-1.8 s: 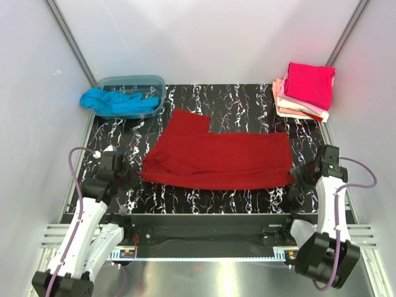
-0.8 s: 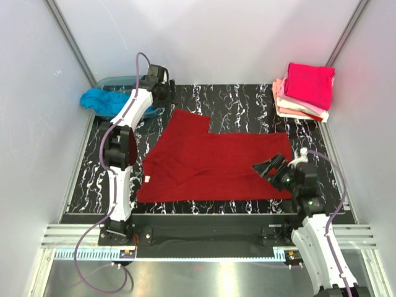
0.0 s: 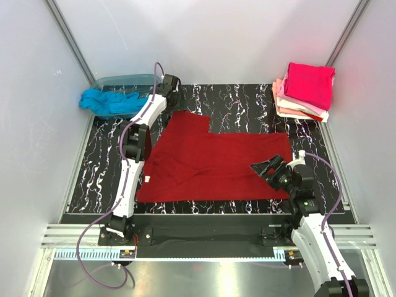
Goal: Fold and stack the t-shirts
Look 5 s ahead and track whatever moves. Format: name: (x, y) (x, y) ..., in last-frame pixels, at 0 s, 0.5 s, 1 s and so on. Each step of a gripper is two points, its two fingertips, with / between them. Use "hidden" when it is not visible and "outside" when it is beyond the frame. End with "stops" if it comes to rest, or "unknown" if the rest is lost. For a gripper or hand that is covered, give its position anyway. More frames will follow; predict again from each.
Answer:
dark red t-shirt: (213, 162) (213, 162) (213, 162) (213, 162) (217, 166) (217, 168) (217, 168) (217, 168) (217, 168) (218, 169) (218, 174)
robot's left gripper: (169, 112)/(183, 110) (174, 111)/(181, 110) (180, 111)/(180, 111) (178, 113)/(178, 113) (176, 122)/(176, 122) (173, 153)/(173, 153) (176, 152)/(176, 152) (176, 152)/(176, 152) (175, 147)/(175, 147) (172, 143)/(172, 143) (164, 152)/(164, 152)
robot's right gripper: (251, 166)/(261, 175) (251, 165)/(261, 175) (250, 166)/(260, 175) (253, 164)/(263, 175) (274, 123)/(289, 137) (284, 126)/(297, 137) (283, 133)/(294, 141) (285, 136)/(287, 137) (287, 137)/(287, 137) (290, 132)/(290, 132) (293, 146)/(293, 146)

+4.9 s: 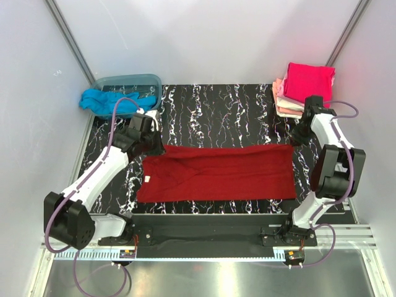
dark red t-shirt: (218, 174) (217, 177) (216, 177) (215, 177) (210, 173) (206, 168) (206, 166) (207, 165) (213, 152) (214, 144) (214, 142)
robot's left gripper: (164, 151)/(164, 151) (156, 160)/(156, 160) (150, 177)/(162, 176) (160, 180)/(166, 179) (173, 162)/(176, 162) (198, 117)/(214, 114) (153, 117)/(174, 114) (129, 156)/(151, 154) (122, 158)/(145, 156) (120, 157)/(143, 154) (94, 122)/(102, 130)
robot's right gripper: (292, 145)/(292, 145) (293, 156)/(293, 156) (289, 159)/(305, 173) (262, 160)/(276, 169) (242, 178)/(254, 182) (187, 186)/(207, 185) (201, 142)/(219, 143) (202, 143)/(216, 142) (211, 118)/(225, 121) (205, 110)/(221, 113) (226, 142)/(242, 146)

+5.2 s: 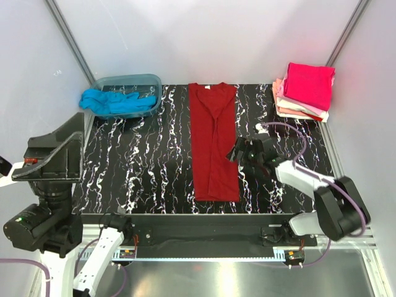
robot's left gripper: (81, 111)/(78, 128) (59, 125)/(53, 157) (52, 131)/(58, 171) (65, 131)/(77, 169) (66, 133)/(78, 174) (69, 133)/(79, 173) (95, 99)/(106, 107) (167, 175)/(182, 170) (182, 187)/(196, 184) (195, 191)/(198, 191) (190, 189)/(190, 189)
robot's right gripper: (227, 156)/(243, 161) (223, 151)/(239, 156) (223, 151)/(239, 156) (223, 151)/(239, 156) (223, 151)/(239, 156) (223, 151)/(239, 156) (224, 151)/(240, 156) (223, 164)/(240, 169) (229, 188)/(241, 191) (235, 193)/(236, 193) (240, 191)/(240, 191)

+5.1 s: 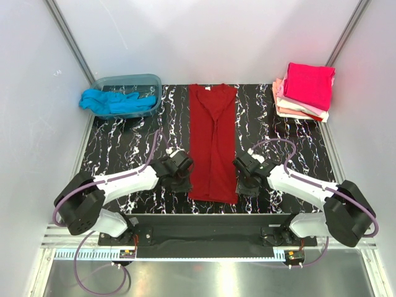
dark red t-shirt: (213, 144) (212, 144) (212, 144) (212, 147) (211, 145) (211, 135) (211, 131) stops
robot's left gripper: (189, 190)/(191, 190) (177, 193)/(192, 190) (185, 192)/(193, 190) (191, 194)/(191, 194) (188, 192)/(188, 192) (186, 159)/(186, 159) (190, 139)/(190, 139) (190, 136)/(190, 136) (178, 119)/(186, 117) (178, 151)/(187, 148) (180, 162)/(188, 159)
robot's right gripper: (238, 193)/(244, 195) (233, 194)/(248, 198) (232, 196)/(237, 197) (234, 197)/(234, 197) (239, 198)/(239, 198) (239, 157)/(239, 157) (236, 137)/(236, 137) (234, 133)/(234, 133) (236, 108)/(248, 112) (234, 150)/(244, 156) (227, 160)/(234, 165)

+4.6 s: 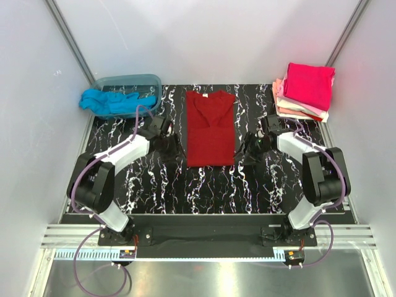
dark red t-shirt: (211, 129) (211, 129) (211, 129) (211, 129) (211, 129) (213, 138) (212, 158) (212, 153) (212, 151) (209, 145) (208, 141)
robot's left gripper: (177, 161)/(185, 157) (180, 162)/(188, 158) (184, 168)/(191, 164) (185, 165)/(195, 160) (190, 163)/(191, 162) (192, 166)/(192, 166) (194, 186)/(194, 186) (192, 172)/(192, 172) (187, 156)/(187, 156) (180, 127)/(184, 125) (167, 131)/(179, 125)
robot's right gripper: (234, 157)/(242, 163) (227, 161)/(232, 164) (229, 162)/(229, 162) (229, 162)/(229, 162) (229, 162)/(229, 162) (232, 167)/(232, 167) (239, 187)/(239, 187) (240, 171)/(240, 171) (237, 151)/(237, 151) (221, 107)/(231, 114) (228, 122)/(240, 131)

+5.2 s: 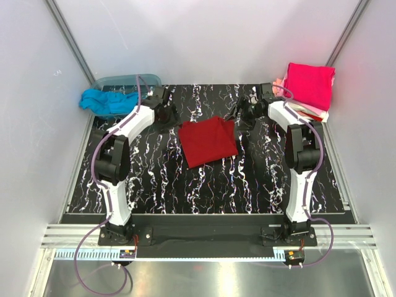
dark red t-shirt: (208, 141) (208, 141) (208, 141) (209, 140) (210, 138) (212, 138) (213, 137) (211, 138) (215, 135) (249, 115) (273, 96)
robot's left gripper: (169, 132)/(181, 127) (173, 139)/(184, 134) (178, 136)/(182, 134) (182, 133)/(182, 133) (187, 123)/(187, 123) (189, 122)/(197, 120) (173, 121)/(183, 118) (149, 139)/(162, 136) (126, 153)/(143, 150) (127, 168)/(144, 165) (125, 171)/(144, 169)
robot's right gripper: (226, 121)/(236, 129) (220, 115)/(228, 120) (213, 120)/(219, 124) (216, 121)/(216, 121) (224, 117)/(224, 117) (227, 115)/(235, 120) (239, 126)/(251, 136) (231, 127)/(237, 134) (232, 133)/(232, 133) (262, 104)/(262, 104) (282, 80)/(282, 80)

